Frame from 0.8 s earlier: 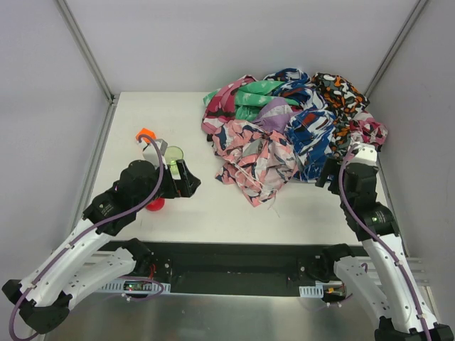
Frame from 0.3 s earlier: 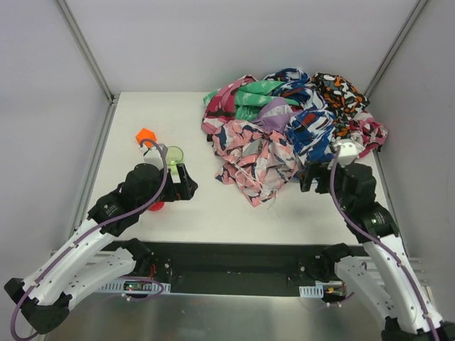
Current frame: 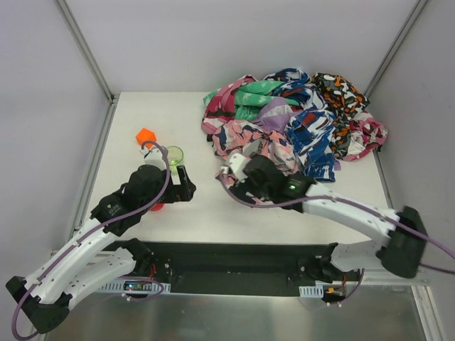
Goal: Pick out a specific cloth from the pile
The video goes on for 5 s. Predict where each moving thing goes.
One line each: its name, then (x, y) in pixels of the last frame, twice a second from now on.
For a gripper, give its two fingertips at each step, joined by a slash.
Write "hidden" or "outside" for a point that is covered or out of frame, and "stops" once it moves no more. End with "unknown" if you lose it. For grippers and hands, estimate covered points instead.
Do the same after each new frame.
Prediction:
purple cloth: (276, 124) (277, 128) (276, 142) (278, 151) (280, 150) (282, 146) (279, 143) (262, 149) (248, 146) (235, 171) (226, 191)
pink and navy patterned cloth: (255, 159) (256, 150) (269, 130) (287, 114) (297, 108) (300, 107) (301, 108) (304, 113) (310, 117) (308, 122) (304, 123)
blue and white patterned cloth: (309, 128) (309, 128) (311, 133) (315, 138) (318, 139) (319, 139) (319, 141) (321, 146) (324, 146) stops
green patterned cloth: (253, 99) (253, 98) (248, 101) (250, 103) (255, 102) (255, 102) (256, 101) (258, 95) (265, 98) (264, 104) (262, 107)
magenta camouflage cloth: (222, 107) (222, 107) (224, 109) (226, 110) (227, 110) (228, 112) (227, 113) (227, 106) (234, 105) (234, 111) (231, 116)
left gripper: (195, 188)/(181, 167) (193, 188)/(180, 167) (212, 178)/(204, 155) (244, 164)/(241, 140) (269, 155)/(265, 137) (281, 150)/(275, 138) (284, 149)/(278, 142) (248, 158)/(246, 152) (242, 143)/(239, 138) (233, 164)/(231, 159) (221, 185)/(220, 165)
right gripper: (232, 190)/(247, 201) (232, 151)/(241, 160) (264, 121)/(270, 127) (298, 108)/(303, 113) (309, 104)/(314, 110) (310, 104)/(315, 110) (311, 105)/(316, 111) (316, 108)/(321, 114) (321, 109)/(326, 115) (321, 106)/(332, 111) (319, 131)/(334, 137)

